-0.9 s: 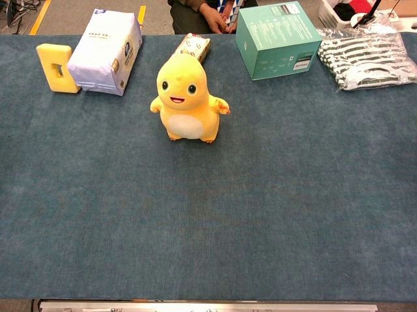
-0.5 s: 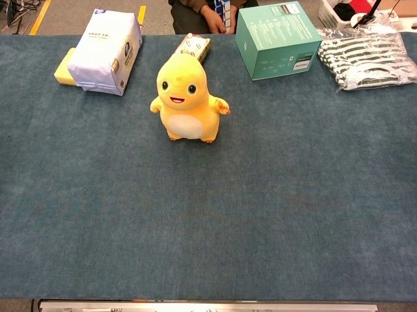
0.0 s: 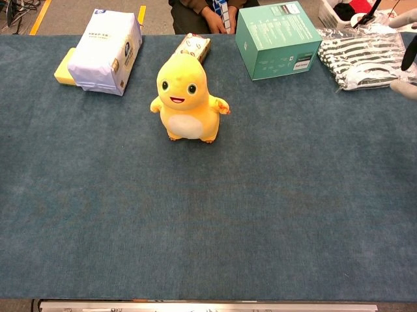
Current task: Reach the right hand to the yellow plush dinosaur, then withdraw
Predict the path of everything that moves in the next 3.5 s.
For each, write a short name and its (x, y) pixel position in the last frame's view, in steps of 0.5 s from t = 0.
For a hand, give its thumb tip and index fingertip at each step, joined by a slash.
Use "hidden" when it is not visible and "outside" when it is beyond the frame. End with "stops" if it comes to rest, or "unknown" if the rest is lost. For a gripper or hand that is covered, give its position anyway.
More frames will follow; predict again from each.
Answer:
right robot hand: (391, 84)/(389, 25) (344, 65)/(308, 46) (274, 86)/(240, 69) (242, 91)/(206, 76) (230, 92)/(194, 75) (230, 92)/(196, 75) (275, 83)/(240, 63) (355, 93)/(341, 38)

